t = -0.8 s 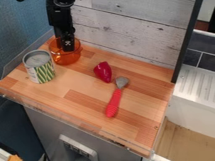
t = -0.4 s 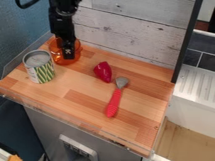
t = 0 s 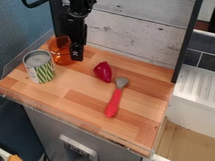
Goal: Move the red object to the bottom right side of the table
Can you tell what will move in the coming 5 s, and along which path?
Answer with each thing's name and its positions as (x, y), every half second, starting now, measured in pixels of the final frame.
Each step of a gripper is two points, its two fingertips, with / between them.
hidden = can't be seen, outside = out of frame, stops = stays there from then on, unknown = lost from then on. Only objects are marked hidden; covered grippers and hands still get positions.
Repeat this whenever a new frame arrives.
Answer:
red toy pepper: (103, 72) (103, 72) (104, 71) (104, 70) (103, 70) (104, 65) (118, 73) (136, 88) (139, 99) (139, 108) (138, 114)
black robot gripper: (77, 60)/(79, 47) (87, 69)/(96, 55) (95, 78)/(106, 64) (99, 80)/(108, 68) (99, 80)/(107, 68) (99, 76)/(107, 63) (113, 85)/(122, 71) (132, 103)/(141, 87) (134, 114)/(145, 97) (132, 122)/(146, 104) (131, 127)/(146, 109)

